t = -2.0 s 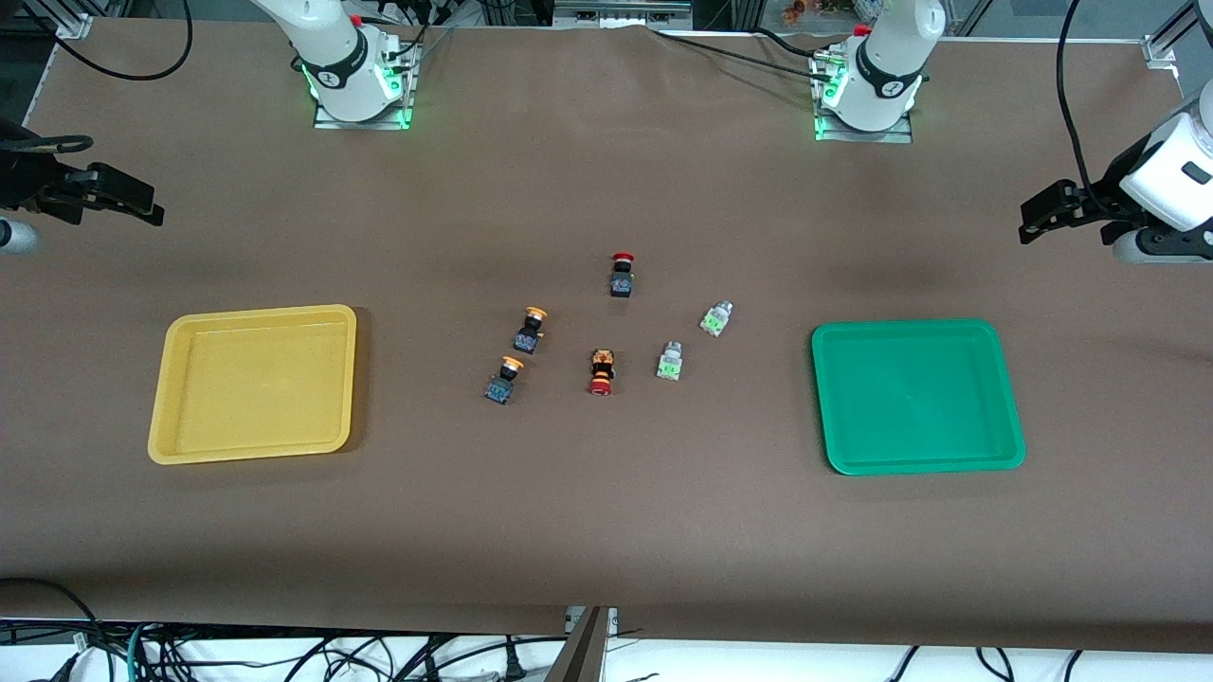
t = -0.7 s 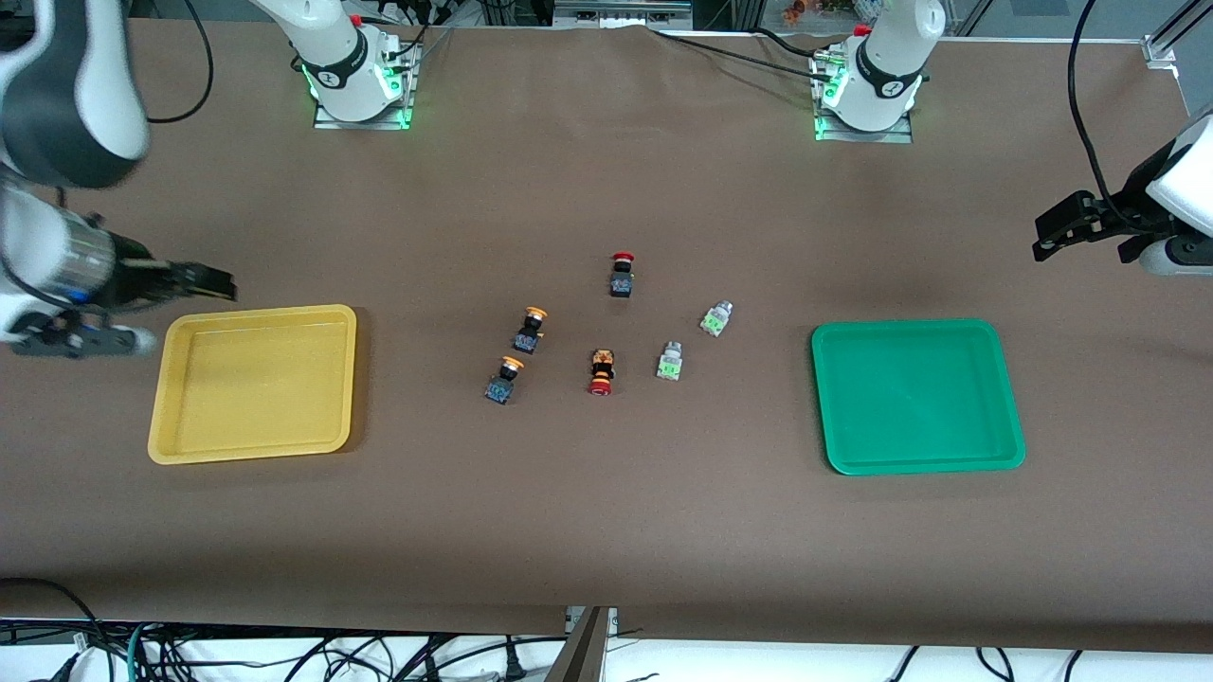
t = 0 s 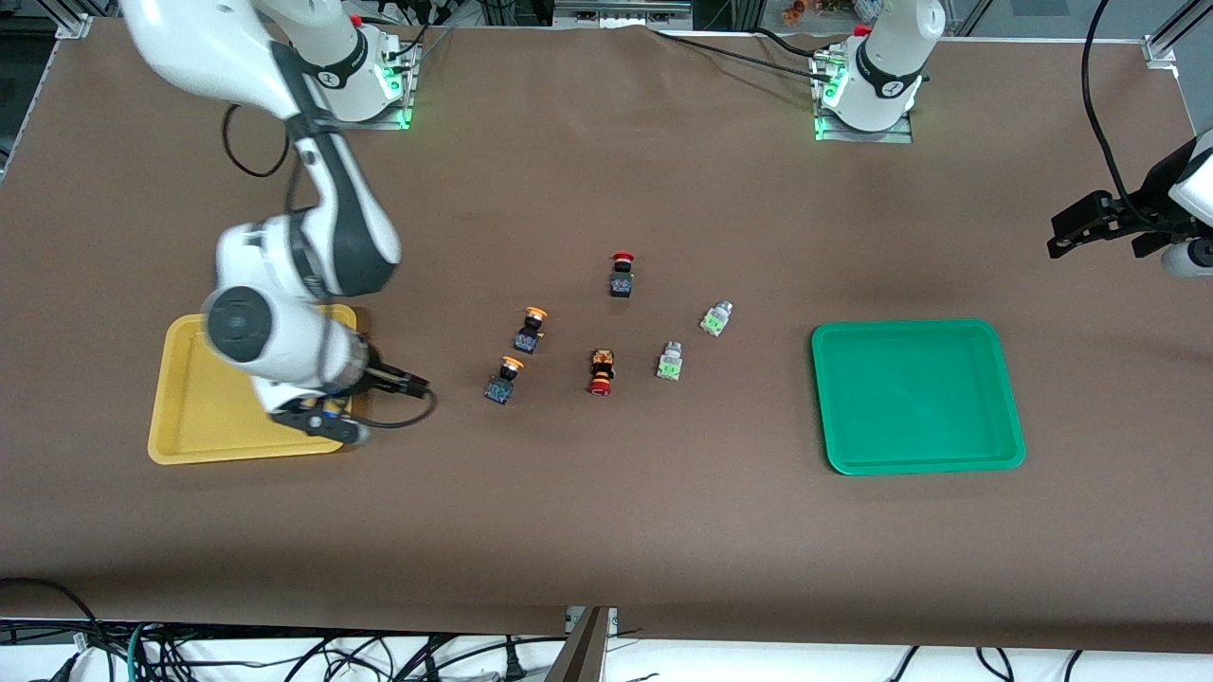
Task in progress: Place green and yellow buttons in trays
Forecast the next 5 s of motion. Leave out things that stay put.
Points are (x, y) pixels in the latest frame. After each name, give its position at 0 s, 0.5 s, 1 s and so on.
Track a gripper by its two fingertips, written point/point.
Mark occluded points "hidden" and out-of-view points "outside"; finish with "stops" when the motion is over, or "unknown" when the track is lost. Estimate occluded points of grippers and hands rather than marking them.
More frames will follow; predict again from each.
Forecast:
yellow push button: (504, 381) (504, 381) (503, 382) (459, 385) (308, 382) (235, 373) hidden hidden hidden (233, 375) (233, 375)
yellow push button: (531, 330) (531, 330) (531, 330) (531, 330) (531, 330) (531, 330) (531, 330) (531, 330) (531, 330) (531, 330) (440, 349)
robot's left gripper: (1053, 250)/(1131, 249) (1048, 248)/(1126, 247) (1041, 243)/(1118, 243) (975, 270)/(1041, 271) (741, 337)/(799, 335) (660, 366)/(711, 365) (641, 366)/(689, 366) (653, 373)/(679, 374) (715, 403)/(739, 405) (882, 428)/(908, 433) (821, 389)/(866, 395)
robot's right gripper: (366, 375)/(418, 391) (482, 375)/(526, 397) (484, 378)/(523, 398) (460, 397)/(480, 404) (271, 386)/(294, 390) (225, 375)/(247, 377) (216, 380)/(262, 383) (370, 367)/(419, 380) (490, 343)/(536, 358) (514, 333)/(548, 343) (461, 353)/(483, 360)

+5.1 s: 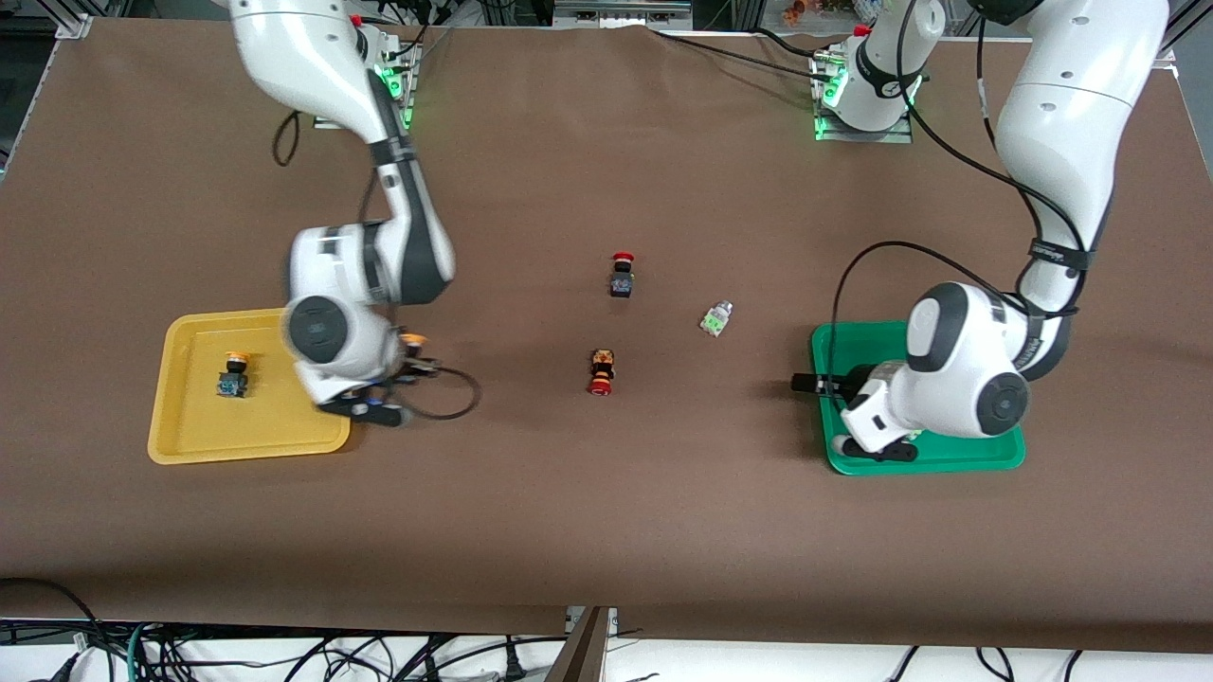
yellow push button: (407, 356) (297, 369) stops
green and white button: (716, 318) (716, 318) hidden hidden hidden hidden hidden (849, 396) stops
robot's left gripper: (797, 383)/(843, 389) (709, 341)/(758, 347) (700, 311)/(748, 317) (689, 316)/(736, 322) (706, 328)/(730, 331) (783, 371)/(805, 374) (833, 388)/(855, 394) (832, 395)/(875, 409) (892, 383)/(953, 400) (1010, 311)/(1087, 324) (1018, 262)/(1099, 273)
robot's right gripper: (402, 364)/(426, 369) (288, 370)/(311, 373) (263, 377)/(302, 382) (194, 359)/(255, 362) (172, 339)/(238, 337) (107, 254)/(182, 245) (76, 225)/(156, 217) (76, 223)/(156, 216) (86, 226)/(165, 220) stops

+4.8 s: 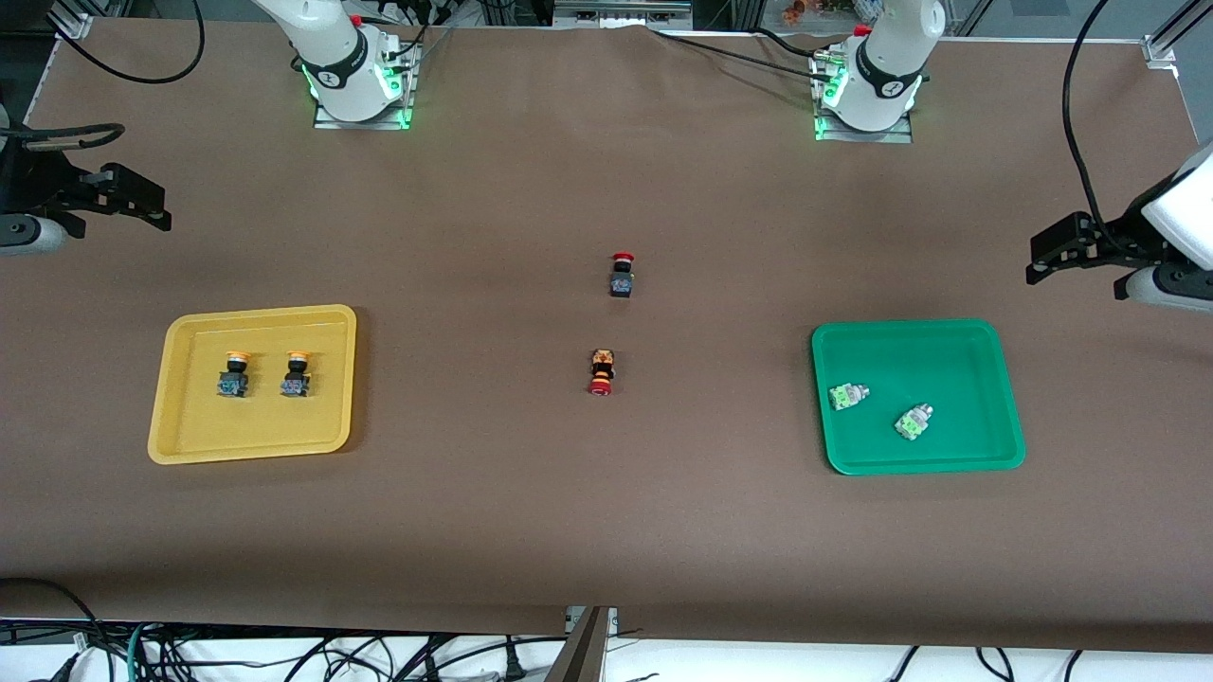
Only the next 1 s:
robot's left gripper: (1031, 277)/(1113, 290) (1005, 236)/(1085, 240) (1017, 230)/(1093, 232)

